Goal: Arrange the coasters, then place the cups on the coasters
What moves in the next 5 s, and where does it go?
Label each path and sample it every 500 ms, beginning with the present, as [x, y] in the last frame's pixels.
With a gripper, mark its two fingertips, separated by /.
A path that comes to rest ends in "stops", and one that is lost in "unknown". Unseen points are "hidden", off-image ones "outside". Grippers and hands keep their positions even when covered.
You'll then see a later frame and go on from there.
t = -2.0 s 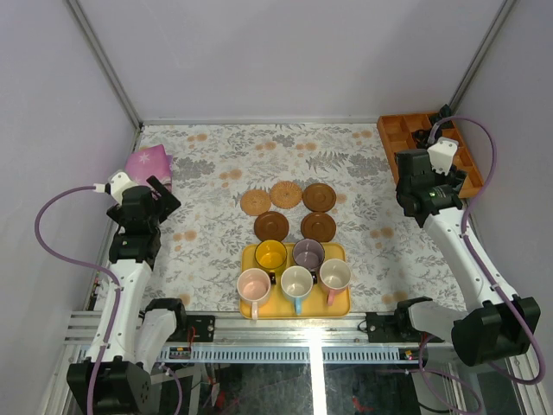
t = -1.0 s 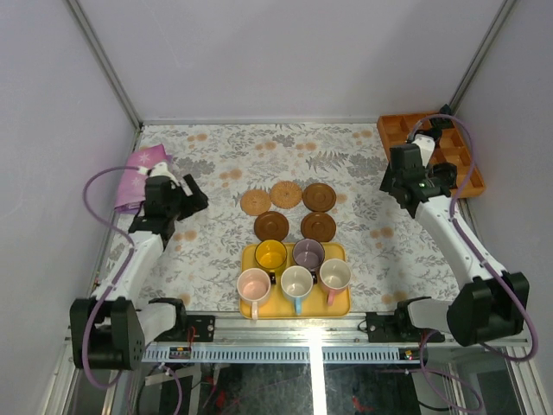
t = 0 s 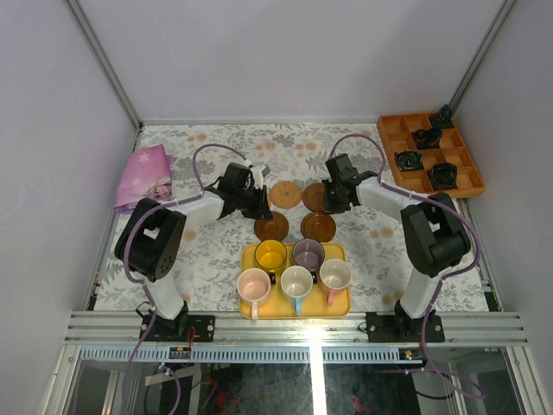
dark wooden coaster: [271, 227] [271, 226] [260, 226] [233, 211] [220, 191] [219, 186] stops
dark wooden coaster: [318, 227] [318, 227] [324, 227] [355, 212] [366, 198] [367, 193] [366, 192] [366, 192] [366, 192] [364, 188] [362, 185]
robot's left gripper: [271, 216]/[272, 216] [268, 223]/[268, 223] [257, 223]/[258, 223] [232, 215]/[232, 215] [212, 189]/[212, 189] [214, 182]/[214, 182] [214, 182]/[214, 182] [214, 177]/[214, 177] [217, 186]/[218, 185] stops
robot's right gripper: [326, 213]/[326, 213] [323, 218]/[323, 218] [336, 222]/[336, 222] [370, 212]/[370, 212] [374, 191]/[374, 191] [367, 181]/[367, 181] [363, 184]/[363, 184] [366, 180]/[366, 180] [368, 191]/[368, 191] [362, 186]/[362, 186] [359, 182]/[359, 182]

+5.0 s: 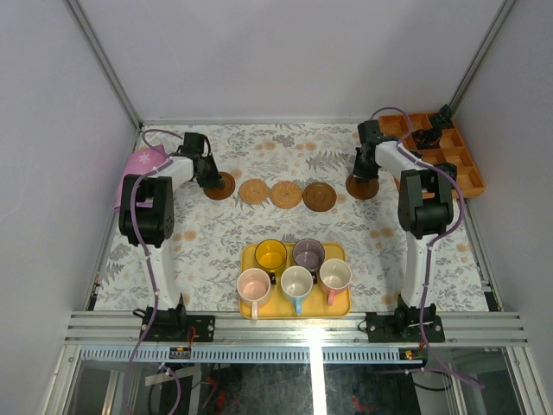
robot's left gripper: [219, 184]/[220, 183] [224, 168]/[235, 164] [255, 185]/[265, 184] [257, 187]/[263, 186] [255, 187]/[262, 186] [255, 187]/[261, 186] [253, 187]/[259, 186] [250, 190]/[256, 189] stops
robot's right gripper: [359, 182]/[359, 182] [355, 169]/[355, 169] [323, 193]/[323, 193] [320, 197]/[320, 197] [324, 190]/[324, 190] [323, 183]/[323, 183] [318, 178]/[318, 178] [291, 188]/[291, 188] [287, 195]/[287, 195] [286, 191]/[286, 191] [288, 189]/[288, 189]

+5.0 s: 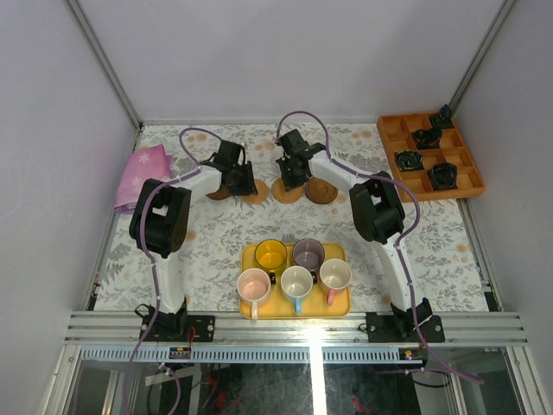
robot's left gripper: [248, 192]/[254, 191] [251, 181]/[257, 180] [234, 166]/[254, 164] [212, 157]/[240, 156] [203, 161]/[232, 157] [208, 167]/[236, 162] [211, 171]/[238, 166] stops
robot's right gripper: [288, 189]/[288, 189] [286, 181]/[286, 180] [305, 155]/[325, 150] [341, 139]/[372, 140] [373, 155]/[382, 157] [365, 182]/[365, 182] [364, 184]/[364, 184] [359, 185]/[359, 185] [358, 185]/[358, 185] [358, 188]/[358, 188] [361, 176]/[361, 176]

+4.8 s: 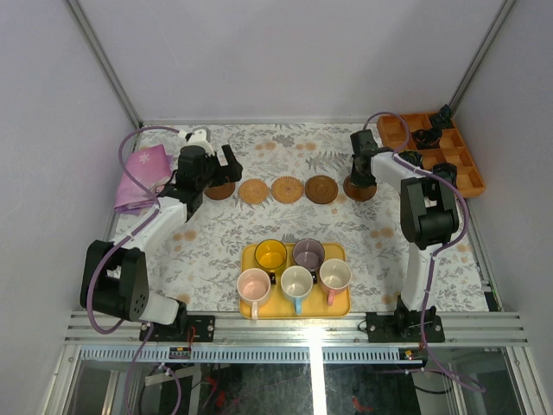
pink mug with white interior: [334, 278] [334, 278] [334, 278] [334, 278] [334, 278] [334, 278] [334, 278] [337, 276] hidden [338, 262] [349, 248]
robot's right gripper: [360, 186]/[360, 186] [364, 164]/[364, 164] [364, 180]/[378, 182] [343, 239]/[363, 239] [338, 267]/[359, 266] [325, 287]/[353, 281] [321, 299]/[352, 292] [333, 298]/[360, 297] [331, 296]/[347, 295] [337, 293]/[341, 293] [342, 277]/[346, 277]

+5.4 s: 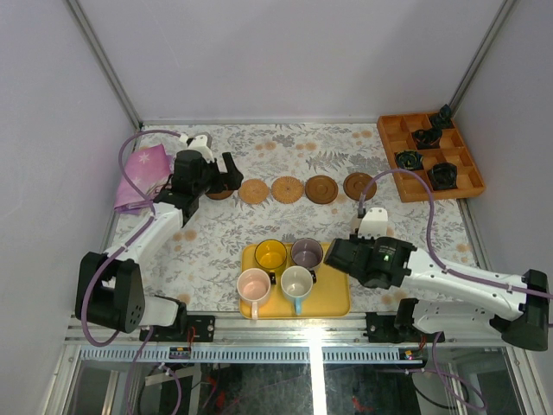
pink mug with white interior: [363, 232] [377, 190] [371, 174] [366, 172] [365, 174] [365, 174] [364, 175] [364, 177] hidden hidden [365, 177]
robot's right gripper: [363, 252]/[367, 252] [375, 212]/[379, 212] [368, 187]/[372, 187] [365, 190]/[368, 190] [365, 190]/[368, 190] [364, 191]/[368, 191] [362, 192]/[366, 192] [358, 198]/[378, 199] [356, 197]/[378, 197] [326, 219]/[352, 215] [311, 265]/[337, 256]

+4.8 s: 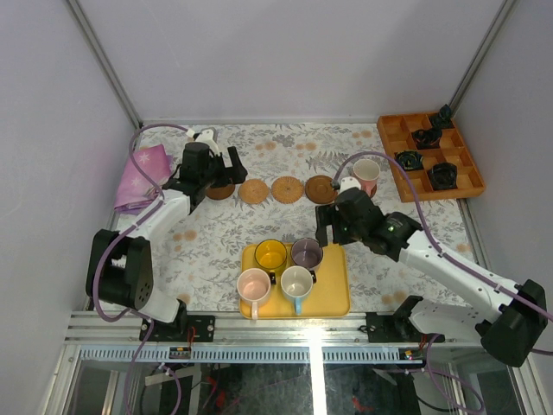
purple mug: [307, 255] [307, 255] [307, 255] [306, 251] [314, 247] hidden hidden [322, 176] stops
robot's left gripper: [219, 175]/[245, 171] [218, 178]/[244, 174] [217, 180]/[244, 176] [218, 180]/[244, 176] [217, 180]/[243, 176] stops
robot's right gripper: [317, 235]/[343, 229] [308, 269]/[334, 259] [309, 277]/[330, 268] [311, 276]/[321, 272] [320, 270]/[324, 268] [327, 226]/[331, 225] [327, 196]/[331, 195] [325, 194]/[328, 193] stops

